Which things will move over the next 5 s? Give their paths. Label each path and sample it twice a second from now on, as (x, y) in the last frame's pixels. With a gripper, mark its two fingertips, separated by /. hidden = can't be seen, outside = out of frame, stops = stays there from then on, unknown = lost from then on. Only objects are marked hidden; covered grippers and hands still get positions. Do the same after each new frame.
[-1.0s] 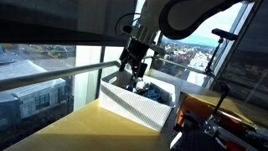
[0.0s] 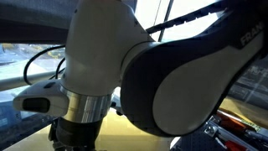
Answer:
white towel: hidden hidden hidden hidden (92, 117) (118, 78) (142, 67) (147, 77) (144, 84) stops
gripper: outside outside outside outside (103, 108)/(103, 108) (128, 66)/(128, 66) (155, 58)/(155, 58) (156, 73)/(156, 73) (149, 79)/(151, 81) (143, 68)/(149, 75) (136, 63)/(145, 73)

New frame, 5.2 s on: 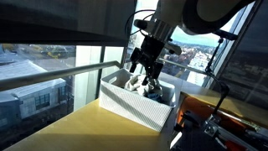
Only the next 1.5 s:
gripper: (132, 72)/(143, 84) (130, 89)/(144, 104) stops

